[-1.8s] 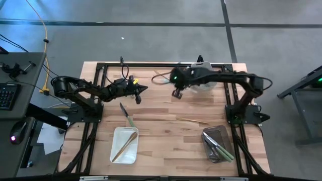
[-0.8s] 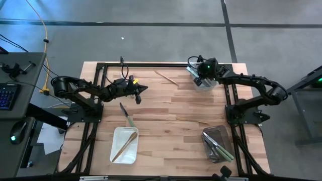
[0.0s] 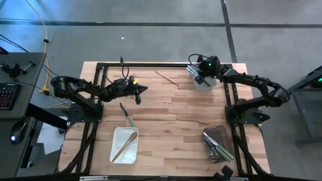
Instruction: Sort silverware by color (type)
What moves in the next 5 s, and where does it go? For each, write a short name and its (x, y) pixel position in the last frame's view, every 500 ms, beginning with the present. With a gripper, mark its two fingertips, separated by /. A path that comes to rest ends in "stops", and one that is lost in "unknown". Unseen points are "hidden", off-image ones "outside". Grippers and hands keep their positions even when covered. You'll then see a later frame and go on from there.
wooden knife: (193, 121) (193, 121) (193, 121) (193, 121) (193, 121) (193, 121) (193, 121) (192, 120) (188, 114) (179, 96) (158, 92)
robot's left gripper: (148, 88)/(148, 88) (147, 88)/(147, 88) (148, 91)/(148, 91) (147, 98)/(147, 98) (142, 105)/(142, 106) (148, 107)/(148, 108) (147, 106)/(147, 107) (147, 106)/(147, 107) (147, 105)/(147, 106) (148, 104)/(148, 105) (152, 97)/(152, 102)
robot's right gripper: (197, 71)/(198, 69) (190, 84)/(191, 82) (185, 98)/(187, 95) (177, 99)/(177, 98) (180, 99)/(180, 98) (188, 113)/(189, 109) (190, 121)/(191, 117) (194, 122)/(195, 120) (186, 116)/(186, 116) (169, 105)/(169, 105) (159, 94)/(159, 94)

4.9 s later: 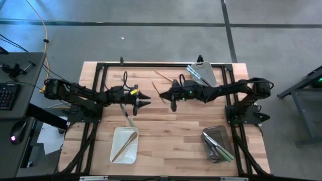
wooden knife: (158, 93) (158, 91) (157, 89) (153, 89) (146, 93) (138, 107) (129, 133) (125, 145) (123, 148) stops
robot's left gripper: (151, 99)/(151, 103) (157, 90)/(157, 96) (160, 91)/(160, 94) (160, 93)/(160, 93) (149, 95)/(149, 95) (134, 112)/(134, 113) (119, 152)/(120, 153) (114, 157)/(114, 158) (121, 150)/(122, 150) (115, 158)/(116, 159) (119, 152)/(121, 153)
robot's right gripper: (160, 95)/(160, 95) (158, 92)/(158, 92) (157, 90)/(157, 90) (157, 90)/(158, 89) (166, 84)/(167, 82) (171, 77)/(171, 76) (172, 74)/(172, 74) stops

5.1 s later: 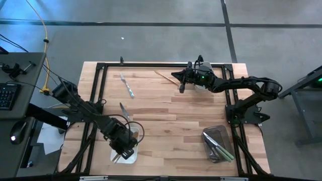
green-handled knife: (128, 116) (128, 116) (128, 116) (128, 116) (128, 116) (128, 116) (130, 114) (138, 112) (141, 112) stops
robot's left gripper: (119, 152)/(121, 154) (125, 143)/(125, 143) (131, 120)/(131, 120) (132, 113)/(131, 116) (131, 115)/(129, 118) (130, 117)/(128, 120) (131, 114)/(131, 115) (139, 111)/(139, 111) (142, 109)/(142, 109) (146, 101)/(146, 101) (144, 92)/(144, 92)
robot's right gripper: (171, 74)/(171, 74) (171, 75)/(171, 75) (170, 77)/(170, 77) (170, 80)/(170, 80) (172, 81)/(172, 81) (173, 80)/(173, 80) (173, 80)/(173, 80) (172, 84)/(172, 84) (166, 101)/(166, 97) (153, 109)/(154, 105) (150, 115)/(151, 111)

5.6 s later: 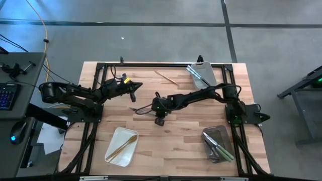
green-handled knife: (145, 112) (164, 119) (170, 122) (172, 121) (172, 120) (172, 119) (173, 122) (174, 125) stops
robot's right gripper: (158, 117)/(158, 117) (175, 124)/(175, 124) (182, 129)/(184, 125) (172, 123)/(174, 119) (173, 123)/(174, 120) (174, 123)/(175, 121) (174, 121)/(174, 121) (174, 126)/(174, 126) (176, 128)/(176, 128) stops

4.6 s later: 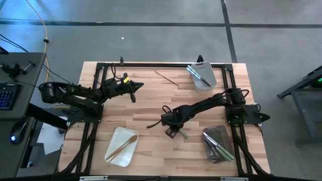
robot's right gripper: (175, 130)/(177, 128) (176, 128)/(176, 128) (177, 127)/(177, 127) (178, 127)/(178, 127) (178, 128)/(179, 127) (180, 131)/(183, 127) (186, 138)/(189, 135) (187, 138)/(189, 135) (186, 136)/(186, 135) (184, 135)/(185, 134) (181, 135)/(182, 135)

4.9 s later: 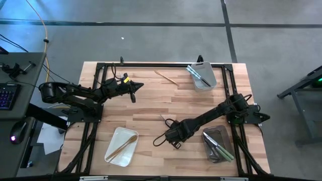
green-handled knife: (172, 126) (168, 125) (162, 122) (158, 120) (159, 120) (159, 121) (160, 121) (160, 121) (161, 121) (176, 124) (201, 136)
robot's left gripper: (144, 84)/(144, 84) (145, 87)/(145, 87) (147, 106)/(147, 108) (152, 114)/(150, 117) (153, 114)/(152, 117) (151, 117)/(151, 117) (151, 117)/(151, 117) (152, 118)/(152, 118) (153, 118)/(153, 118) (153, 108)/(151, 112) (151, 101)/(150, 104)
robot's right gripper: (183, 136)/(183, 136) (180, 135)/(180, 135) (177, 131)/(177, 131) (177, 130)/(177, 130) (175, 130)/(175, 130) (174, 130)/(174, 129) (171, 129)/(174, 125) (170, 127)/(172, 124) (171, 126)/(171, 126) (180, 126)/(180, 126) (207, 149)/(207, 149)

